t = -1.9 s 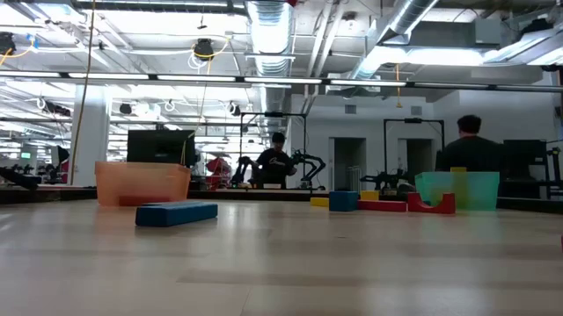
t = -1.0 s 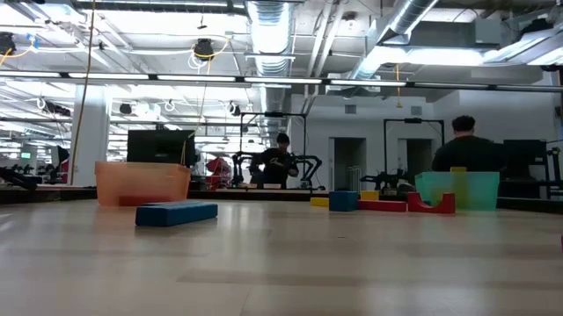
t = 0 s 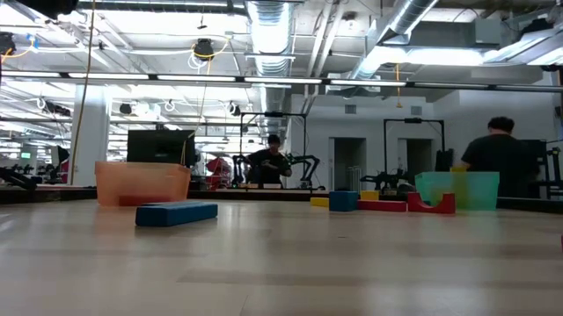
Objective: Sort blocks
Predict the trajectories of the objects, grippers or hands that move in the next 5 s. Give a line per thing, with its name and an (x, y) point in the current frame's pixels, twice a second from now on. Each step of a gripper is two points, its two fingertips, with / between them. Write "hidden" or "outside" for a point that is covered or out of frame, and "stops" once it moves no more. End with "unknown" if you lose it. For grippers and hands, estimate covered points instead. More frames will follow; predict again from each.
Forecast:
red rectangular block: hidden hidden (172, 71) (148, 123) (146, 152) (149, 163) (149, 173) (145, 194) stops
robot's left gripper: outside outside (201, 24)/(199, 23) (160, 118)/(160, 119) (159, 141)/(159, 142) (163, 161)/(163, 162) (163, 164)/(163, 166) (169, 160)/(169, 163) (175, 157)/(174, 158) (179, 154)/(176, 155) (181, 152)/(178, 153)
robot's right gripper: outside outside (323, 43)/(324, 56) (413, 64)/(415, 80) (514, 157)/(516, 159) (560, 177)/outside outside outside outside outside outside

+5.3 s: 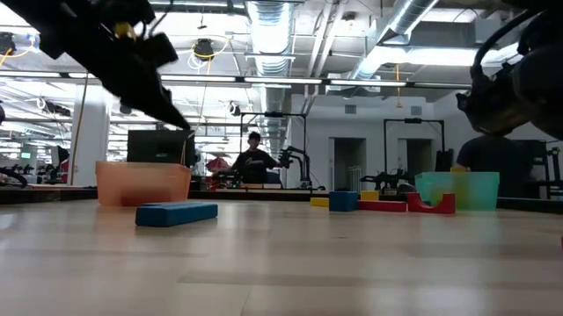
yellow rectangular block: hidden hidden (500, 154) (338, 1) hidden hidden hidden hidden (303, 3) (303, 8) (311, 19)
robot's left gripper: (189, 129)/(185, 127) (200, 44)/(185, 28) (226, 33)/(208, 13) outside outside outside outside outside (311, 18)/(304, 3) (310, 29)/(304, 15) (310, 35)/(305, 21)
robot's right gripper: outside outside (450, 155)/(457, 168) outside outside outside outside outside outside outside/(304, 8) outside/(297, 11)

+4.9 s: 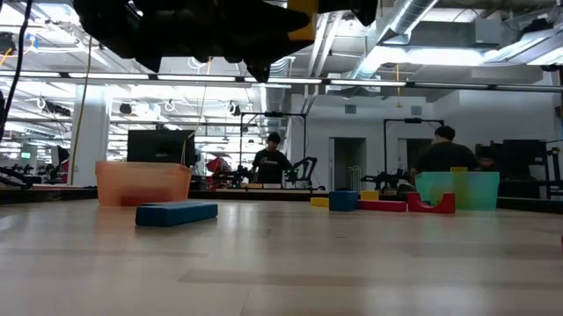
yellow rectangular block: (303, 12) (347, 44) (391, 75) (435, 107) (444, 139) (454, 170) (458, 179) (462, 189) (464, 195) stops
robot's left gripper: (311, 32)/(305, 18) (308, 48)/(300, 30) (273, 81)/(257, 61) (246, 107)/(218, 88) (219, 86)/(163, 57) (186, 127)/(126, 107) (174, 173)/(139, 174) (179, 171)/(152, 175) (205, 147)/(180, 150) (210, 140)/(186, 144) (174, 178)/(150, 186)
robot's right gripper: outside/(297, 14) (300, 14)/(305, 26) (371, 78)/(377, 80) (422, 101)/(431, 102) (440, 142)/(450, 142) (441, 164)/(452, 164) (442, 169)/(455, 169) (437, 167)/(458, 167) (418, 141)/(437, 146) (419, 130)/(434, 140) (420, 142)/(432, 154)

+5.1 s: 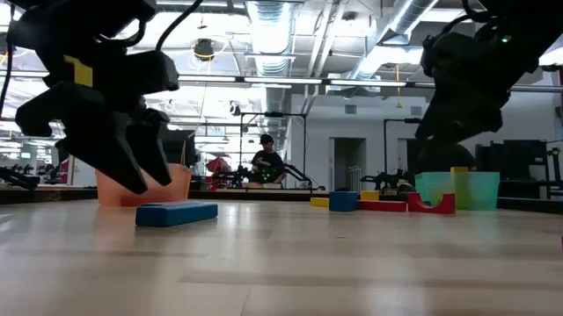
long blue block: (177, 214) (194, 216) (204, 216) (215, 216) stops
long blue block: (172, 210) (188, 210) (208, 209) (227, 208) (217, 202) (206, 206) (193, 206) (190, 206) (189, 206) (201, 130) (187, 78)
robot's left gripper: (168, 182)/(144, 191) (185, 198)/(167, 208) (226, 182)/(227, 192) (224, 191)/(229, 184) (238, 210)/(249, 210) (239, 204)/(242, 214) (214, 186)/(203, 197) (175, 214)/(159, 223) (164, 219)/(157, 222) (196, 145)/(186, 137) (186, 98)/(170, 84)
robot's right gripper: (415, 140)/(427, 152) (410, 132)/(419, 148) (400, 111)/(406, 131) (396, 104)/(401, 125) (393, 104)/(398, 125) (394, 103)/(399, 124) (396, 102)/(400, 124) (395, 101)/(400, 123) (352, 97)/(350, 118) (282, 64)/(281, 52) (226, 72)/(231, 49)

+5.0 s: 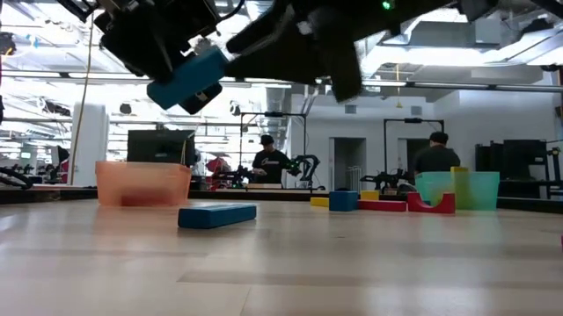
long blue block: (187, 78) (192, 64) (192, 58) (192, 54) (185, 32) (186, 35) (170, 54) (7, 61) hidden hidden hidden
robot's left gripper: (186, 98)/(170, 84) (191, 84)/(175, 69) (195, 79)/(178, 63) (198, 62)/(171, 42) (189, 64)/(171, 56) (186, 63)/(177, 59) (162, 73)/(157, 72) outside outside outside outside
robot's right gripper: (226, 72)/(231, 49) (217, 66)/(219, 56) (216, 60)/(217, 56) (216, 49)/(220, 51) (200, 29)/(205, 34) (200, 31)/(205, 36) (203, 46)/(210, 52) (214, 78)/(226, 86) (280, 117)/(282, 124) (407, 58)/(394, 80) (503, 112)/(486, 136)

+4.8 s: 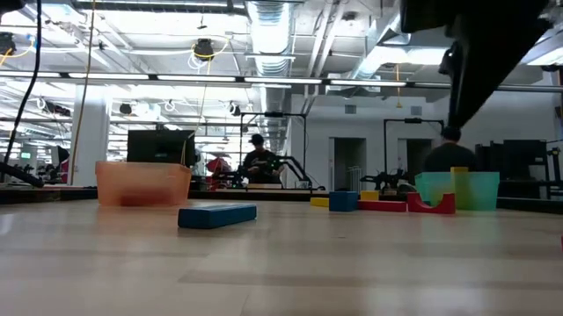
long red block: (561, 243) (561, 243) (561, 243) (525, 235) (515, 233) (515, 233) (509, 233) (505, 232) (503, 231) (367, 144) (247, 49)
robot's right gripper: (463, 119)/(456, 127) outside outside (526, 214)/(521, 218) (475, 158)/(475, 162) (507, 166)/(524, 174) (502, 234)/(537, 241) (537, 259)/(561, 259) (537, 270)/(544, 265) (360, 165)/(369, 174) outside/(219, 15)

